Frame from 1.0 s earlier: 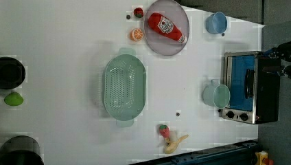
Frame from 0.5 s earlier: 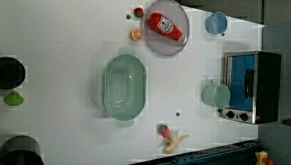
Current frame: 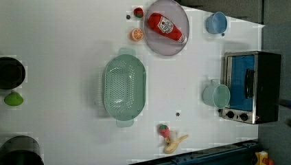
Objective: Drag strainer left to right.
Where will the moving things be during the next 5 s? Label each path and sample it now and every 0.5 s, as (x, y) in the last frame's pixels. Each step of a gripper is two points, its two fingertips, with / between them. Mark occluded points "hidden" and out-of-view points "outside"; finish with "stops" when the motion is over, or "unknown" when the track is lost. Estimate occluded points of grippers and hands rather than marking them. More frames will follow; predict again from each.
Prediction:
green strainer: (124, 88) (124, 88) (124, 88) (124, 88) (125, 87) (132, 88) (142, 91) (160, 87) (179, 90) (189, 90) (192, 90)
robot gripper: outside (156, 96)/(175, 113) (140, 85)/(152, 107) (132, 83)/(140, 105) (128, 81)/(133, 102) (136, 78)/(139, 100) (146, 81)/(149, 101) (164, 79)/(166, 98) (178, 82)/(180, 101) (186, 83)/(188, 101) (194, 82)/(198, 100)

